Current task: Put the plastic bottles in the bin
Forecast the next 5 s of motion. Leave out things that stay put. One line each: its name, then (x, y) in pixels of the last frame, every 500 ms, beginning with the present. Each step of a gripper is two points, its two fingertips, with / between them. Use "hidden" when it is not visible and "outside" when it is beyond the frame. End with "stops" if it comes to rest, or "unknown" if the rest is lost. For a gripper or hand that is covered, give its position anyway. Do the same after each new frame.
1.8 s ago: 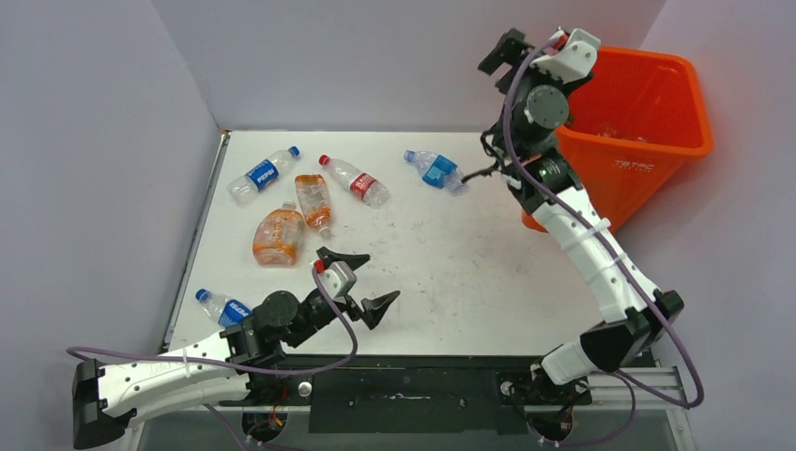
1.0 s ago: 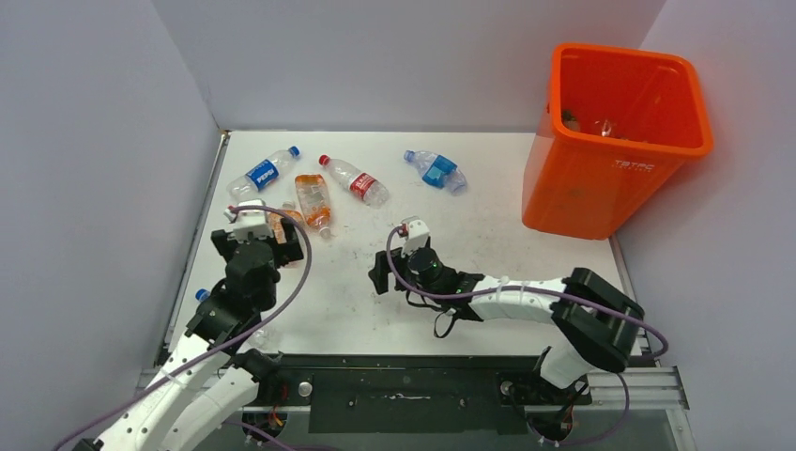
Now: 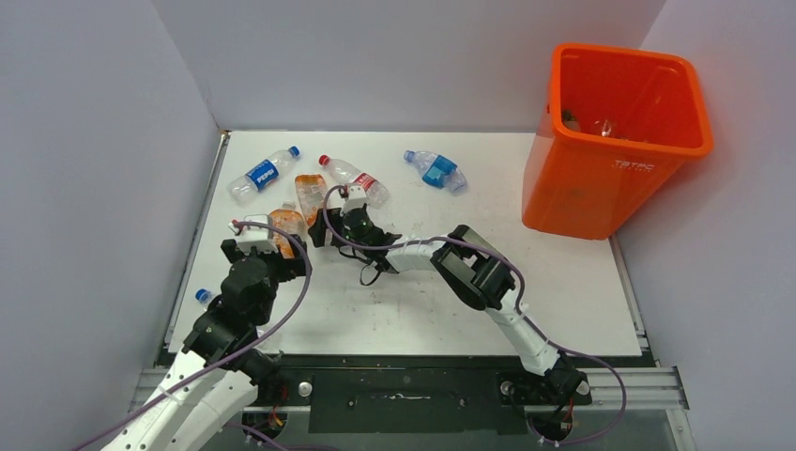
slim orange-label bottle: (315, 204) (332, 219) (349, 235) (367, 252) (385, 269) (386, 276) (392, 279) (401, 281) (404, 284) (427, 242) (505, 152)
robot's left gripper: (262, 245)/(304, 242) (262, 244)/(304, 242) (261, 244)/(303, 242) (330, 237)/(359, 268) (378, 261)/(386, 305) (381, 262)/(386, 289) (388, 273)/(391, 282) (412, 287)/(416, 293) (415, 293)/(419, 298) (399, 269)/(420, 303) (340, 236)/(376, 263)
robot's right gripper: (310, 232)/(338, 226) (319, 231)/(328, 229) (356, 263)/(365, 260) (404, 284)/(414, 278) (418, 302)/(427, 296) (412, 309)/(420, 302) (409, 288)/(433, 265) (426, 242)/(450, 220) (399, 240)/(418, 225) (402, 233)/(412, 226) (553, 86)/(572, 90)

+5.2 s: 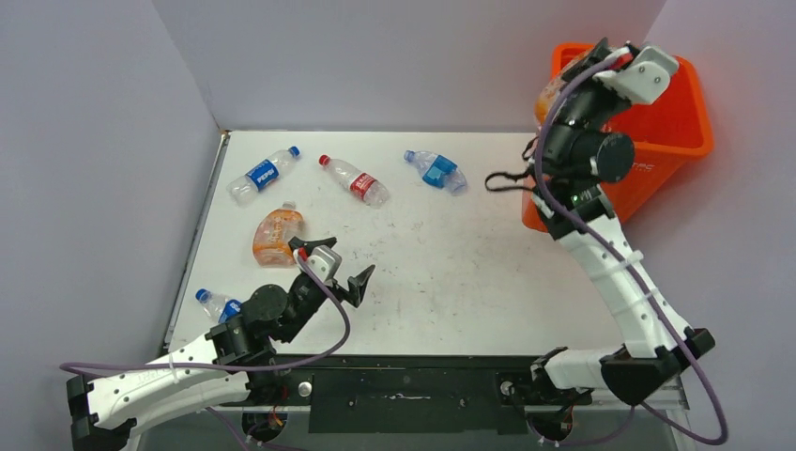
slim orange-label bottle: (566, 90) hidden hidden hidden (599, 125) stops
wide orange-label bottle: (279, 235) (279, 235) (279, 235) (279, 235) (279, 235) (280, 235) (283, 234) (285, 234) (304, 232) (357, 229) (404, 236)
robot's left gripper: (337, 238)/(374, 264) (337, 239)/(374, 263) (335, 239)/(373, 263) (315, 235)/(357, 252) (266, 227)/(313, 226) (254, 230)/(302, 227) (258, 230)/(305, 229) (260, 230)/(307, 229) (262, 230)/(309, 230) (276, 228)/(322, 234) (350, 241)/(383, 269)
robot's right gripper: (611, 40)/(629, 52) (715, 32)/(724, 49) (655, 4)/(683, 50) (491, 74)/(530, 86) (373, 238)/(402, 236) (299, 255)/(323, 258) (285, 237)/(308, 250) (287, 242)/(299, 250) (311, 250)/(314, 253) (380, 246)/(385, 247) (423, 253)/(429, 249)

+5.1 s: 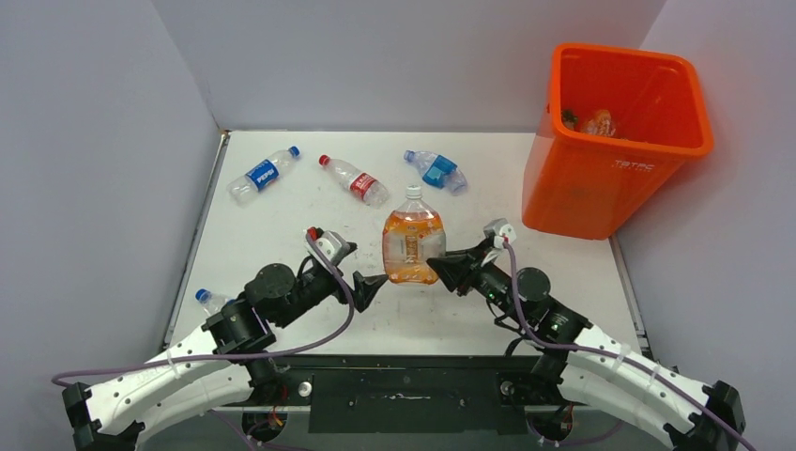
wide orange-label bottle: (413, 239) (417, 263) (404, 271) (399, 273) (389, 266) (381, 260) (381, 259) (381, 261) (382, 265) (383, 267) (412, 211)
robot's left gripper: (357, 244)/(387, 274) (387, 248)/(398, 279) (398, 270)/(400, 284) (397, 274)/(399, 287) (384, 265)/(390, 279) (371, 255)/(381, 267) (374, 258)/(383, 271) (375, 260)/(384, 273) (375, 264)/(384, 277) (376, 266)/(385, 279) (361, 251)/(389, 285)
robot's right gripper: (429, 259)/(435, 254) (435, 279)/(439, 273) (422, 286)/(425, 281) (419, 293)/(436, 266) (444, 270)/(464, 251) (423, 251)/(450, 236) (375, 253)/(413, 233) (377, 231)/(408, 220) (373, 225)/(387, 220) (377, 230)/(388, 226) (397, 194)/(413, 189)

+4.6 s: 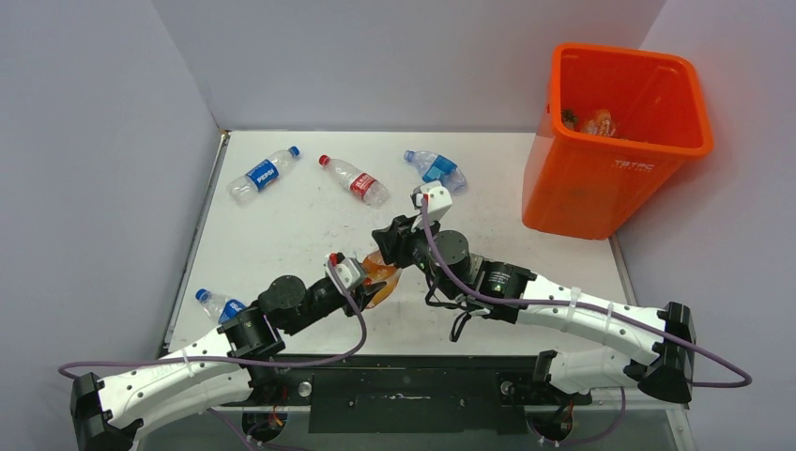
wide orange-label bottle: (383, 268) (423, 190) (565, 78) (616, 57) hidden (583, 113) stops
Pepsi bottle with blue cap: (236, 315) (236, 315) (236, 315) (236, 315) (236, 315) (236, 315) (236, 315) (236, 315) (240, 314) (245, 313) (274, 263)
robot's left gripper: (376, 267)/(385, 279) (358, 248)/(386, 282) (354, 245)/(385, 276) (352, 244)/(384, 274) (350, 243)/(383, 272) (329, 234)/(368, 254) (280, 248)/(321, 242) (214, 295)/(239, 262) (225, 330)/(241, 296) (235, 326)/(246, 301) (255, 279)/(267, 266)
robot's right gripper: (376, 231)/(389, 226) (429, 140)/(447, 137) (610, 39)/(625, 51) (660, 23)/(678, 51) outside/(624, 25) (456, 103)/(497, 107) (401, 255)/(432, 248) (376, 285)/(404, 274) (375, 288)/(403, 275) (377, 284)/(406, 272) (387, 275)/(417, 263)

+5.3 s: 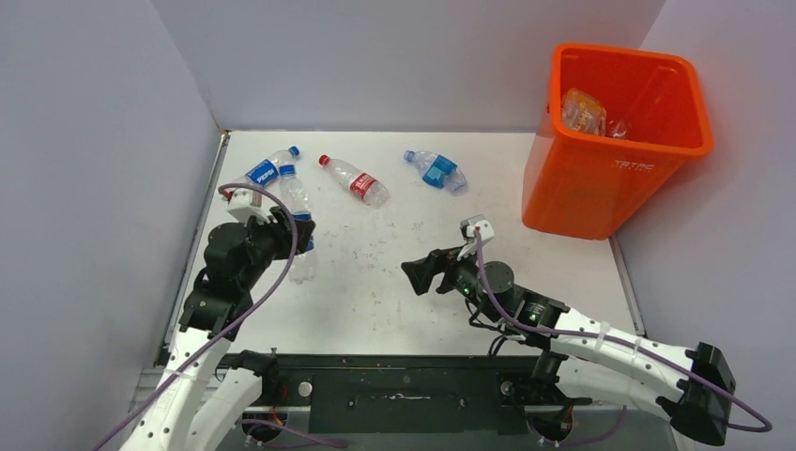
Pepsi bottle with blue cap: (296, 223) (329, 237) (362, 250) (371, 254) (371, 254) (368, 260) (369, 263) (388, 264) (501, 160) (557, 90) (592, 45)
robot's left gripper: (295, 225)/(310, 223) (368, 239)/(377, 256) (372, 246)/(380, 265) (376, 250)/(384, 267) (374, 247)/(387, 276) (380, 260)/(383, 268) (379, 260)/(385, 273) (366, 240)/(386, 279) (326, 214)/(362, 239) (310, 211)/(350, 229) (309, 212)/(350, 229)
robot's right gripper: (403, 264)/(433, 252) (414, 270)/(442, 258) (398, 260)/(421, 240) (373, 229)/(401, 213) (374, 225)/(386, 218) (359, 235)/(371, 227) (356, 235)/(371, 225) (369, 233)/(383, 226) (491, 119)/(513, 117) (575, 16)/(599, 26) outside/(709, 14)

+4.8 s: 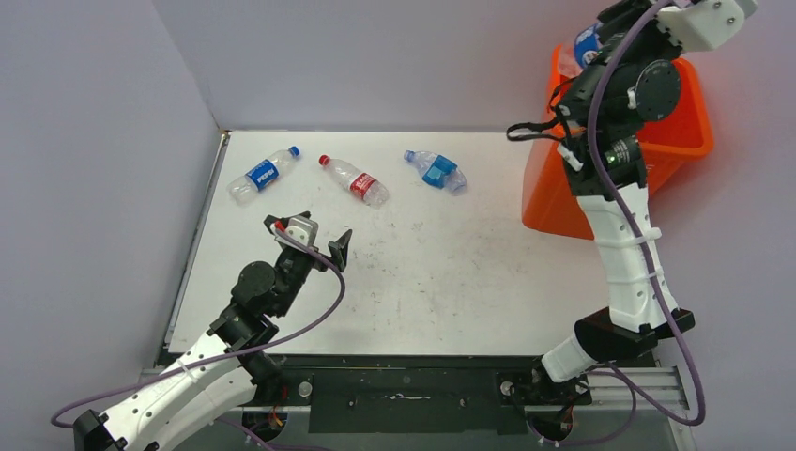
Pepsi bottle with blue cap: (592, 45) hidden hidden hidden (621, 130) stops
red-label bottle with red cap: (356, 182) (356, 182) (356, 182) (356, 182) (356, 182) (356, 182) (356, 182) (356, 182) (356, 181) (363, 193) (360, 200)
robot's left gripper: (310, 212)/(350, 229) (309, 212)/(349, 229) (306, 212)/(347, 228) (302, 212)/(343, 226) (301, 210)/(341, 214) (335, 222)/(360, 203) (347, 202)/(366, 175) (349, 208)/(366, 184) (355, 196)/(362, 186) (354, 192)/(356, 190) (307, 233)/(335, 225)
robot's right gripper: outside/(671, 2) (687, 33)/(697, 56) (655, 29)/(679, 75) (508, 43)/(554, 63) (444, 206)/(479, 209) (420, 243)/(452, 242) (415, 248)/(446, 246) (410, 241)/(441, 237) (413, 240)/(444, 236) (416, 239)/(446, 234) (395, 232)/(426, 228)

